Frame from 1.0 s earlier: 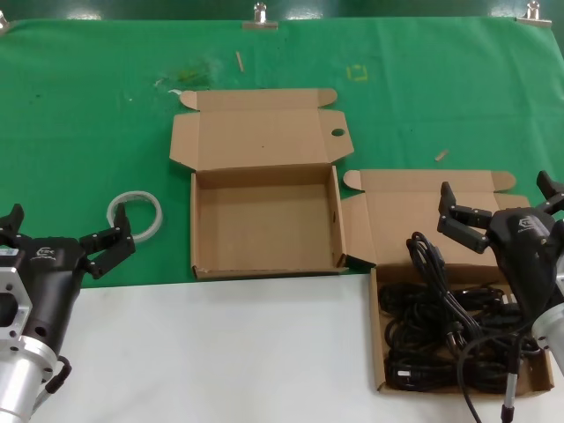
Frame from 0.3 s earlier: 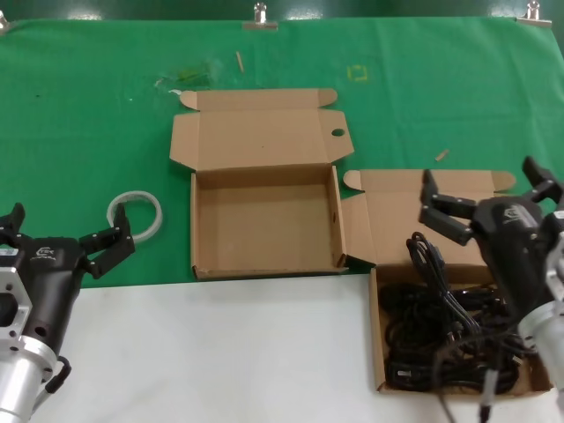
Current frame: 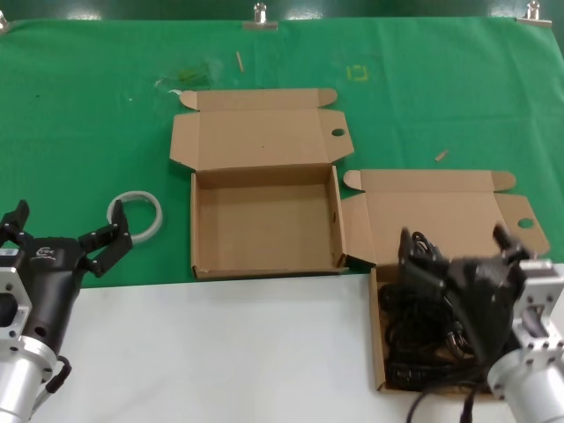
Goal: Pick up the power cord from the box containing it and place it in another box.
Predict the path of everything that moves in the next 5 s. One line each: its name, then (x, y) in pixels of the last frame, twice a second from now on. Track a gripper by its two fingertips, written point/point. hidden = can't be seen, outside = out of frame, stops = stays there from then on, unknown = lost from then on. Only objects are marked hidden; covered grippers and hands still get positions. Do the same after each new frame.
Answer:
bundled black power cord: (448, 294) (448, 294) (448, 294) (447, 293) (435, 267) (364, 183) (268, 197) (248, 206) stops
robot's left gripper: (31, 194)/(122, 198) (44, 190)/(113, 193) (64, 185)/(97, 187) (77, 184)/(86, 185) (79, 184)/(84, 184) (79, 184)/(84, 184) (79, 184)/(84, 184) (79, 184)/(84, 184) (79, 184)/(84, 184) (76, 184)/(87, 185) (66, 185)/(96, 186)
robot's right gripper: (406, 236)/(495, 231) (411, 284)/(488, 285) (412, 286)/(476, 287) (425, 284)/(460, 285) (436, 258)/(450, 258) (333, 159)/(346, 155) (264, 190)/(275, 186) (270, 185)/(288, 178) (314, 87)/(363, 71) (340, 93)/(426, 68) (365, 110)/(460, 86)

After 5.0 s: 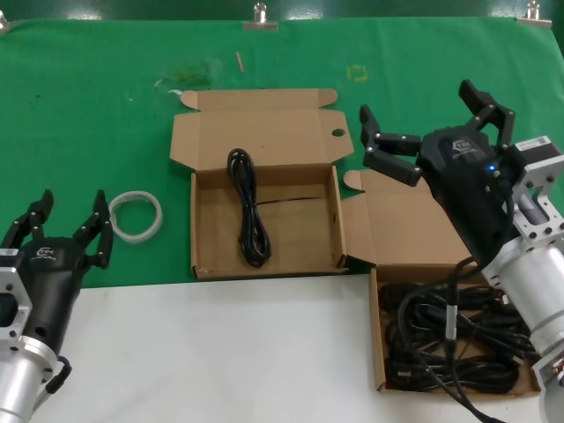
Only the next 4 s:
robot's left gripper: (65, 185)/(97, 187) (53, 187)/(106, 190) (35, 193)/(120, 196) (28, 195)/(124, 199) stops
robot's right gripper: (367, 111)/(462, 88) (394, 130)/(489, 111) (420, 153)/(514, 138) (444, 180)/(537, 169) (449, 186)/(541, 175) stops

